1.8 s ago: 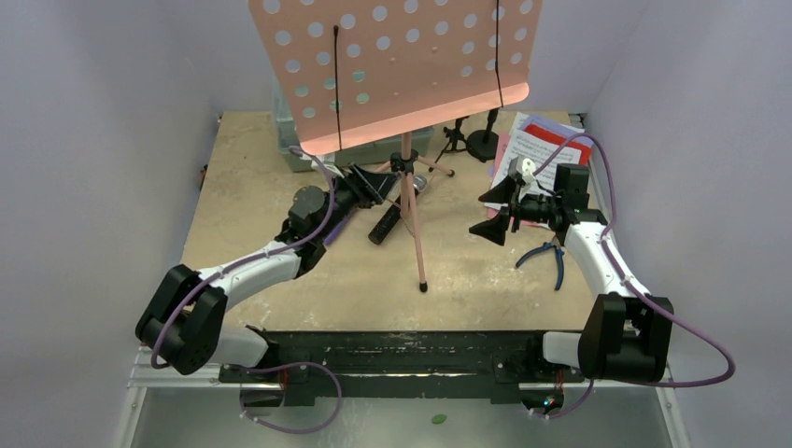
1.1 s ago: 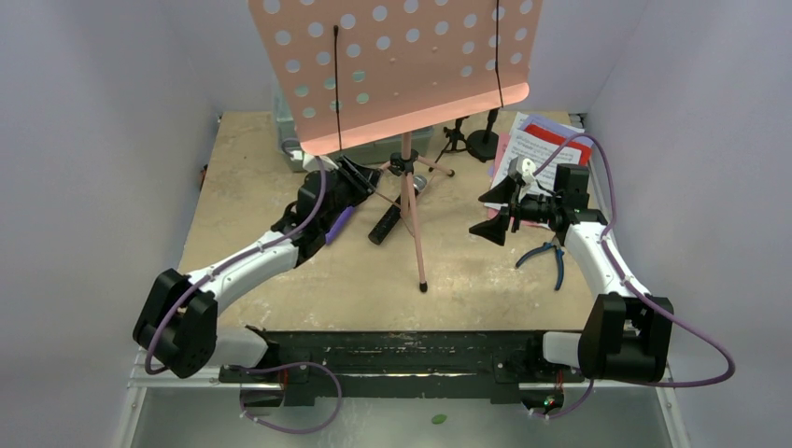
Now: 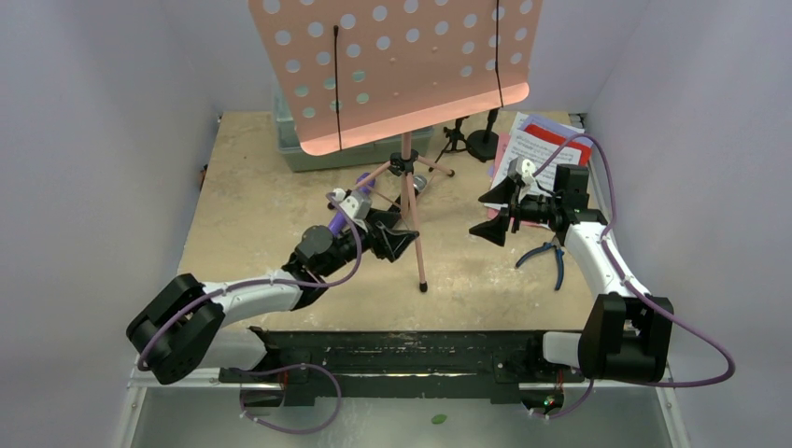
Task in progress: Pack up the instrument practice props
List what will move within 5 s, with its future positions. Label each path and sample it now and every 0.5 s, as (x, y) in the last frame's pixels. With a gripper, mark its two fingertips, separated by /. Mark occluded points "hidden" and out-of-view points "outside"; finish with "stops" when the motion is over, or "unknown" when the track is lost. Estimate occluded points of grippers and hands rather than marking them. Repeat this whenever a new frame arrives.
robot's left gripper: (400, 214)/(417, 230) (394, 210)/(416, 218) (404, 211)/(424, 217) (408, 214)/(423, 218) (417, 211)/(420, 212) (412, 207)/(415, 208) (410, 203)/(413, 204) stops
robot's right gripper: (469, 229)/(478, 200) (469, 229)/(478, 200) (469, 229)/(478, 200) (469, 229)/(478, 200) (469, 230)/(478, 200) (470, 231)/(478, 201) (470, 231)/(478, 201) (468, 232)/(477, 202) (468, 233)/(476, 202) (462, 229)/(470, 197) (431, 187)/(440, 154)

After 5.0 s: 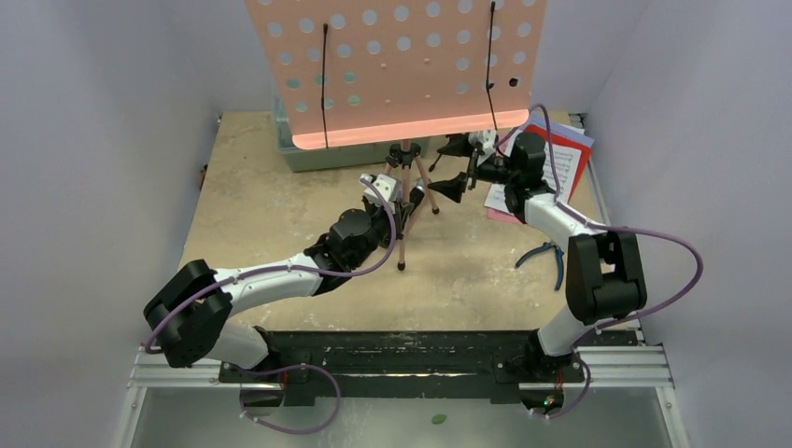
pink music stand: (398, 94) (403, 91) (408, 87) (415, 82) (415, 79) (419, 82) (421, 88) (422, 94) (403, 96) (379, 95) (363, 100)
black microphone with silver head: (401, 214) (401, 214) (401, 214) (404, 214) (411, 216) (417, 220) (422, 222) (428, 225) (442, 227) (456, 232) (469, 239)
robot's left gripper: (408, 200)/(411, 202) (408, 200)/(411, 202) (405, 197)/(408, 198) (410, 178)/(414, 180) (416, 174)/(419, 176) (432, 185)/(435, 187) (441, 204)/(444, 206) (440, 214)/(443, 215) (427, 217)/(430, 218) (406, 207)/(409, 208) (387, 205)/(390, 205)
robot's right gripper: (429, 184)/(438, 151) (413, 177)/(418, 155) (410, 169)/(411, 166) (408, 157)/(408, 154) (412, 153)/(412, 150) (428, 167)/(429, 163) (437, 186)/(439, 183) (436, 197)/(438, 195) (423, 203)/(424, 201) (404, 196)/(405, 194) (399, 196)/(401, 194)

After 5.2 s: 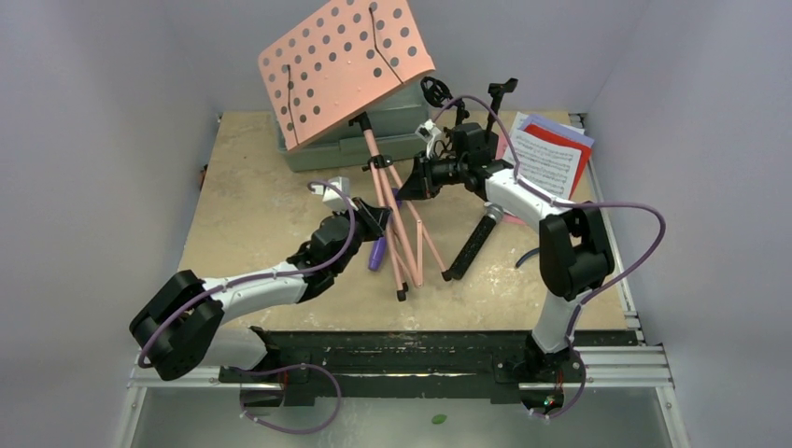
pink music stand: (358, 105) (357, 108) (341, 130) (320, 162) (319, 165) (319, 166) (319, 166) (312, 175) (301, 187) (288, 202) (279, 220)
black microphone with silver head: (475, 243) (491, 253) (503, 261) stops
robot's left gripper: (385, 206)/(388, 206) (386, 202)/(391, 201) (380, 195)/(399, 193) (356, 191)/(380, 186) (338, 197)/(355, 180) (346, 194)/(357, 175) (352, 191)/(357, 179) (356, 188)/(357, 184) (337, 207)/(339, 202) (319, 216)/(321, 212) (312, 243)/(313, 238)
robot's right gripper: (397, 196)/(398, 195) (394, 194)/(396, 193) (394, 195)/(396, 195) (393, 191)/(394, 191) (394, 194)/(395, 194) (394, 195)/(395, 195) (394, 196)/(396, 196) (396, 199)/(397, 199) (400, 180)/(403, 160) (404, 194)/(407, 173) (402, 196)/(407, 183)

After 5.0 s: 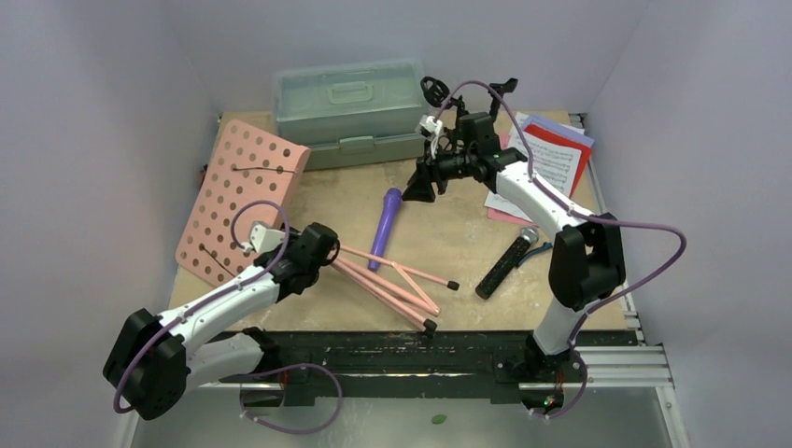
pink music stand: (278, 222) (275, 231) (279, 244) (282, 245) (280, 237) stops
purple toy microphone: (384, 230) (384, 230) (384, 226) (388, 217) (392, 208) stops
robot's left gripper: (311, 244)/(313, 239) (310, 254)/(311, 249) (308, 264)/(309, 259) (315, 253)/(316, 249) (322, 243)/(325, 223) (324, 233)/(333, 204) (313, 176)/(346, 174) (304, 144)/(346, 154) (301, 150)/(341, 162) (292, 153)/(332, 165) (295, 155)/(334, 166)
robot's right gripper: (401, 198)/(407, 185) (392, 208)/(399, 193) (389, 213)/(396, 199) (391, 212)/(399, 197) (401, 212)/(407, 188) (447, 219)/(455, 181) (492, 184)/(519, 155) (528, 148)/(573, 123) (542, 143)/(590, 126) (547, 144)/(597, 130) (548, 146)/(598, 131)

